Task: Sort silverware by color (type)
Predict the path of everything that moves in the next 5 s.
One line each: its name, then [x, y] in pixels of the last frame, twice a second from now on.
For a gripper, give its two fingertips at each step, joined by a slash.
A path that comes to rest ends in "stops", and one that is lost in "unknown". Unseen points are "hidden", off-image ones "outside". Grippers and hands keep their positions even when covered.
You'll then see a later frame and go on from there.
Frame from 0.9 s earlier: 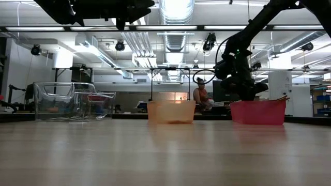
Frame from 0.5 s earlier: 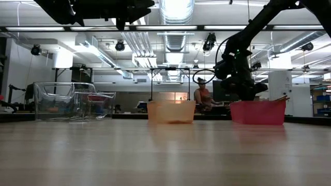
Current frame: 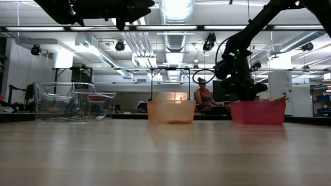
robot's left gripper: [150, 10]/[153, 3] [150, 10]/[153, 3] [151, 18]/[154, 12] [134, 26]/[135, 20] [109, 25]/[108, 18] [96, 38]/[95, 32] [89, 41]/[87, 35] [86, 48]/[84, 41] [90, 55]/[88, 50] [90, 58]/[90, 52] [90, 58]/[90, 52]
robot's right gripper: [247, 109]/[250, 109] [245, 106]/[248, 106] [228, 83]/[231, 84] [212, 46]/[213, 48] [226, 47]/[226, 48] [237, 53]/[237, 55] [246, 54]/[245, 55] [250, 55]/[250, 56] [253, 64]/[252, 65] [252, 69]/[251, 69] [252, 68]/[251, 70]

